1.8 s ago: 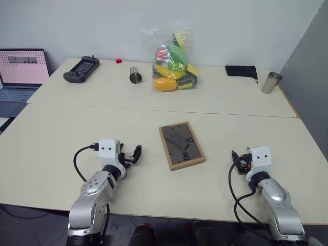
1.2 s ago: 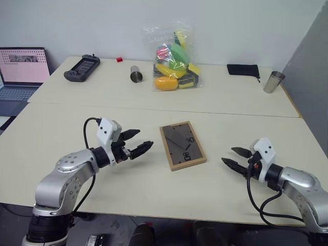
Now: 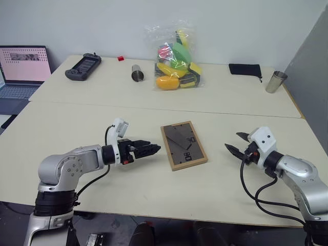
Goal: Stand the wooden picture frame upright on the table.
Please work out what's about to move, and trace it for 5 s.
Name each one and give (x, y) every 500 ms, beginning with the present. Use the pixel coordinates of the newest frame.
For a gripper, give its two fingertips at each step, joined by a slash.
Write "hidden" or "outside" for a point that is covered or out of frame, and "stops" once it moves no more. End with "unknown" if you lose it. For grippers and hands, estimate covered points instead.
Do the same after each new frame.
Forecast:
left gripper: (161, 147)/(151, 142) (152, 143)/(146, 140) (149, 141)/(147, 139) (155, 139)/(154, 139) (168, 128)/(166, 128) (166, 127)/(165, 127) (165, 139)/(164, 140) (166, 145)/(164, 146) (168, 141)/(163, 144) (173, 141)/(164, 146) (174, 141)/(165, 147)
right gripper: (224, 143)/(236, 133) (225, 143)/(237, 133) (223, 140)/(229, 136) (214, 144)/(216, 143) (205, 148)/(206, 147) (205, 146)/(206, 145) (214, 144)/(215, 143) (220, 143)/(222, 142) (217, 145)/(218, 144) (208, 146)/(209, 145) (198, 145)/(199, 144)

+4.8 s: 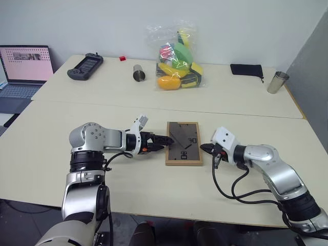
wooden picture frame: (183, 143) (183, 143) (184, 144) (176, 140) (170, 137) (172, 139) (174, 138) (175, 136) (177, 132) (179, 122) (180, 120)
left gripper: (174, 141)/(165, 147) (174, 141)/(165, 148) (176, 141)/(166, 148) (173, 141)/(163, 147) (172, 143)/(162, 149) (170, 146)/(162, 151) (169, 147)/(166, 149) (170, 145)/(167, 147) (170, 143)/(167, 145) (169, 136)/(166, 137) (167, 134)/(165, 134)
right gripper: (200, 147)/(201, 146) (195, 141)/(196, 140) (201, 143)/(202, 142) (193, 145)/(194, 144) (188, 141)/(189, 140) (189, 142)/(190, 141) (189, 142)/(190, 141) (190, 140)/(191, 139) (199, 128)/(201, 125) (195, 122)/(201, 111) (187, 115)/(195, 99)

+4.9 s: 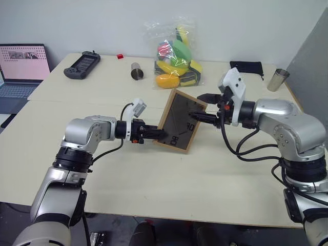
wooden picture frame: (180, 120) (180, 119) (179, 118) (177, 114) (176, 111) (173, 106) (178, 113) (178, 122) (181, 121) stops
left gripper: (168, 134)/(165, 134) (167, 133)/(165, 133) (167, 132)/(164, 132) (167, 126)/(164, 127) (166, 122)/(163, 123) (165, 117)/(162, 118) (166, 124)/(163, 125) (168, 132)/(165, 133) (171, 130)/(168, 132) (172, 129)/(168, 131) (172, 127)/(166, 131)
right gripper: (189, 114)/(197, 97) (178, 118)/(188, 105) (173, 118)/(187, 105) (182, 120)/(195, 106) (194, 119)/(204, 102) (208, 117)/(215, 97) (206, 122)/(210, 106) (202, 112)/(206, 94) (198, 119)/(197, 99) (198, 117)/(195, 103) (198, 116)/(195, 103)

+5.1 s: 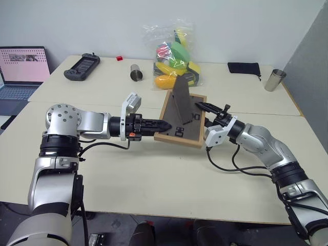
wooden picture frame: (181, 118) (180, 120) (180, 121) (180, 121) (182, 115) (187, 99) (193, 103) (197, 114) (197, 115) (196, 114) (194, 115)
left gripper: (172, 127)/(166, 131) (174, 125)/(165, 133) (172, 124)/(162, 132) (169, 123)/(159, 130) (162, 119)/(153, 122) (155, 114)/(146, 109) (159, 124)/(150, 112) (159, 137)/(153, 118) (160, 139)/(154, 118) (160, 137)/(154, 117) (160, 135)/(153, 116)
right gripper: (198, 116)/(195, 103) (197, 117)/(196, 106) (197, 118)/(196, 107) (197, 118)/(196, 107) (197, 115)/(198, 105) (197, 109)/(201, 101) (197, 118)/(203, 112) (197, 130)/(203, 126) (196, 131)/(203, 128) (194, 132)/(202, 129) (192, 138)/(203, 135)

